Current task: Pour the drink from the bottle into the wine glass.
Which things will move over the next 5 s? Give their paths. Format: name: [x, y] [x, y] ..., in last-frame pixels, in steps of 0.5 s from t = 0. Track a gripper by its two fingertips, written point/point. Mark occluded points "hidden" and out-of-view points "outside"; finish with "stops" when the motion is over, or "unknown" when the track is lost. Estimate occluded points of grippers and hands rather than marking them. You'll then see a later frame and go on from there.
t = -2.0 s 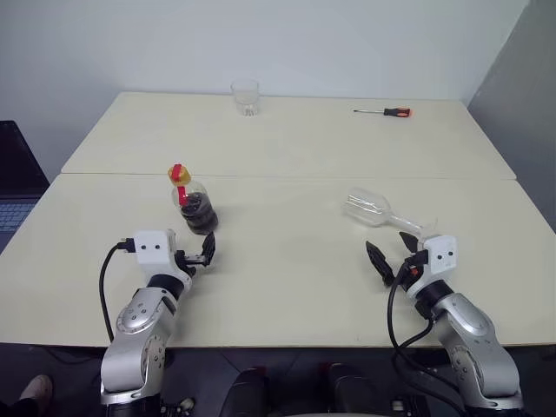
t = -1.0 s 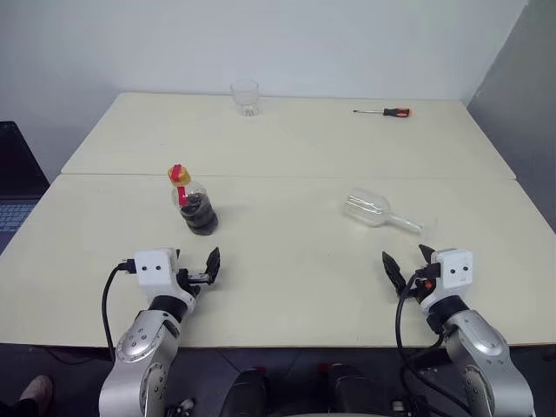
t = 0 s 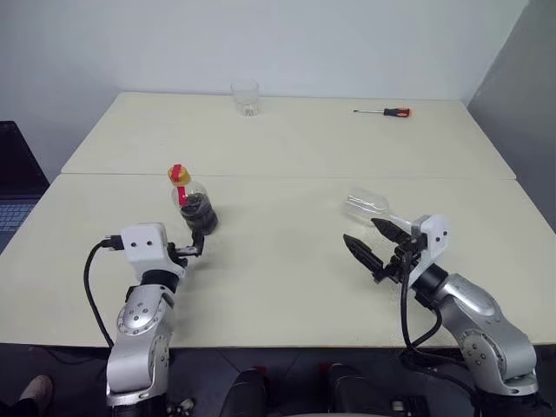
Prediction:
clear bottle of dark drink: [195, 207] [195, 207] [195, 207] [195, 207] [195, 207] [192, 206] [193, 206] [194, 207] [215, 205] [259, 210] [277, 222]
yellow bottle cap with red tape: [179, 175] [179, 175] [179, 175] [180, 174] [181, 174] [174, 175] [178, 175] [179, 175] [201, 172] [252, 170] [276, 181]
left gripper: [154, 227]/[197, 223] [166, 214]/[209, 211] [175, 206]/[220, 202] [174, 198]/[217, 194] [172, 191]/[215, 186] [176, 191]/[206, 187] [178, 191]/[204, 188] [178, 191]/[204, 188] [202, 188]/[228, 190] [259, 188]/[279, 199] [289, 201]/[301, 215]
right gripper: [343, 235]/[371, 219] [329, 224]/[355, 206] [318, 225]/[341, 204] [313, 225]/[337, 203] [311, 222]/[334, 202] [312, 220]/[337, 200] [313, 220]/[337, 200] [313, 219]/[336, 199] [310, 215]/[336, 193] [286, 191]/[312, 165] [272, 183]/[296, 157]

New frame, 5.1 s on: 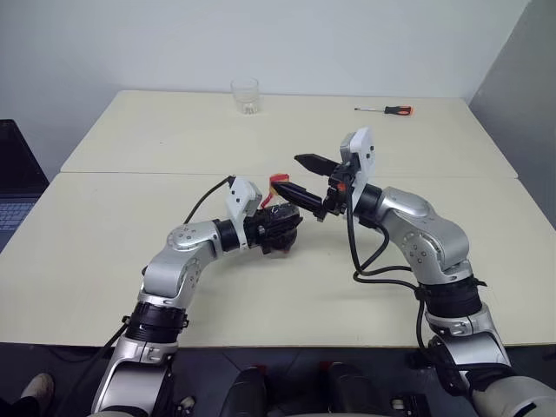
clear bottle of dark drink: [279, 224] [279, 226] [284, 225] [287, 219] [287, 222] [289, 237] [290, 245] [286, 247] [280, 238] [279, 224] [278, 213]
yellow bottle cap with red tape: [280, 184] [280, 186] [286, 185] [287, 180] [286, 183] [285, 198] [285, 207] [281, 209] [272, 201] [271, 187] [270, 176]
left gripper: [294, 204]/[303, 219] [294, 207]/[303, 222] [298, 207]/[308, 222] [300, 202]/[308, 218] [302, 205]/[311, 221] [308, 222]/[316, 240] [309, 231]/[316, 250] [306, 233]/[313, 251] [298, 224]/[306, 241] [292, 208]/[304, 224] [289, 196]/[302, 209]
right gripper: [270, 182]/[294, 156] [262, 184]/[283, 160] [260, 183]/[279, 159] [266, 175]/[274, 165] [265, 183]/[271, 168] [264, 204]/[265, 185] [266, 216]/[265, 192] [267, 222]/[269, 184] [266, 212]/[272, 170] [257, 191]/[273, 156] [247, 175]/[271, 143]

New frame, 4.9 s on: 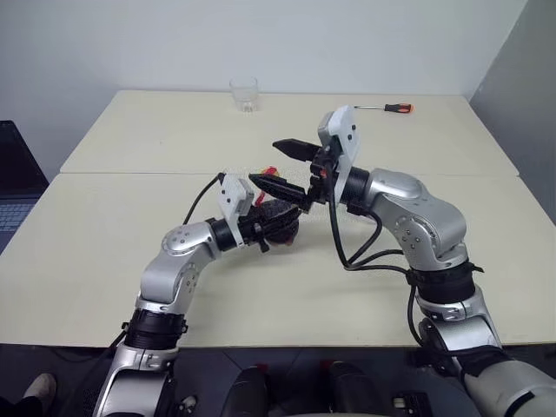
clear bottle of dark drink: [277, 214] [280, 210] [281, 208] [283, 217] [286, 239] [283, 255] [284, 254] [270, 240] [274, 221] [275, 217] [275, 216]
yellow bottle cap with red tape: [270, 177] [272, 172] [274, 170] [277, 178] [280, 200] [280, 217] [279, 216] [262, 202] [265, 186] [267, 181] [268, 180]
left gripper: [288, 196]/[301, 210] [289, 192]/[304, 206] [291, 191]/[306, 204] [296, 200]/[309, 214] [305, 224]/[313, 241] [305, 241]/[310, 260] [306, 240]/[312, 259] [283, 223]/[294, 240] [284, 205]/[298, 220] [282, 202]/[296, 216] [282, 201]/[296, 215]
right gripper: [248, 175]/[272, 143] [241, 173]/[267, 141] [243, 165]/[258, 147] [247, 175]/[254, 160] [250, 206]/[251, 186] [253, 228]/[249, 206] [259, 241]/[253, 191] [260, 226]/[264, 180] [253, 197]/[271, 156] [242, 185]/[265, 148] [239, 177]/[264, 142]

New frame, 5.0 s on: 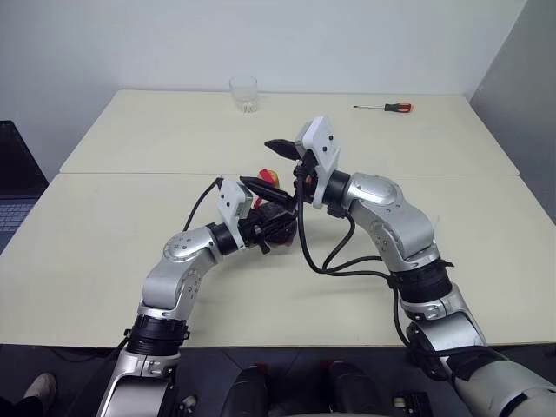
clear bottle of dark drink: [275, 216] [275, 216] [271, 221] [270, 220] [267, 219] [261, 219] [261, 219] [268, 220] stops
yellow bottle cap with red tape: [268, 180] [268, 180] [265, 183] [264, 183] [258, 182] [254, 182] [254, 182] [261, 182] stops
left gripper: [282, 201]/[296, 215] [282, 201]/[296, 215] [281, 201]/[295, 215] [280, 201]/[294, 215] [276, 198]/[290, 212] [271, 198]/[285, 212] [271, 198]/[285, 212] [278, 201]/[292, 215] stops
right gripper: [239, 177]/[264, 142] [239, 177]/[264, 142] [248, 184]/[269, 149] [256, 189]/[277, 154] [270, 190]/[292, 157] [260, 189]/[283, 155] [248, 187]/[272, 152] [235, 186]/[261, 153] [236, 182]/[261, 149] [244, 183]/[268, 149] [252, 185]/[275, 152]

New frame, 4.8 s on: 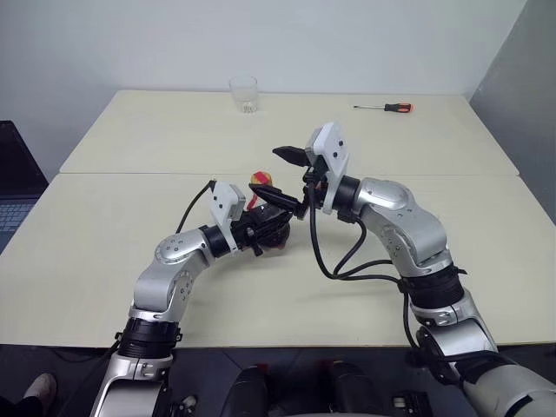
right gripper: [248, 184]/[272, 150] [258, 188]/[281, 154] [255, 193]/[278, 159] [242, 191]/[265, 158] [235, 188]/[258, 156] [238, 183]/[254, 160] [241, 179]/[253, 162] [245, 179]/[257, 161] [251, 181]/[263, 162] [266, 180]/[277, 164] [277, 183]/[288, 167]

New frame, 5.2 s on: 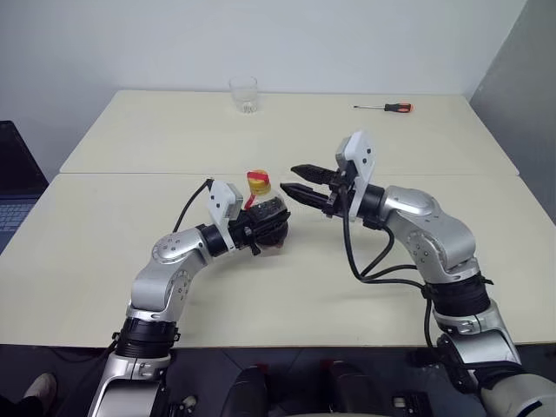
clear bottle of dark drink: [268, 220] [268, 220] [268, 220] [268, 220] [268, 220] [268, 220] [268, 220] [262, 219] [257, 217] [259, 218] [263, 222]
yellow bottle cap with red tape: [258, 181] [258, 181] [258, 181] [258, 181] [259, 180] [261, 175] [262, 169] [297, 178] [338, 191] [364, 208] [381, 225]
left gripper: [277, 199]/[291, 213] [277, 199]/[291, 213] [277, 199]/[291, 213] [277, 199]/[291, 213] [277, 198]/[291, 212] [277, 198]/[291, 212] [277, 197]/[291, 211] [271, 197]/[286, 210] [265, 196]/[280, 210] [269, 198]/[283, 212] [275, 202]/[288, 217]
right gripper: [280, 184]/[290, 169] [272, 194]/[293, 163] [253, 190]/[274, 159] [237, 188]/[261, 157] [235, 182]/[255, 156] [238, 176]/[253, 156] [242, 169]/[252, 156] [278, 177]/[289, 165] [321, 188]/[333, 179] [348, 203]/[361, 197] [368, 219]/[382, 215]

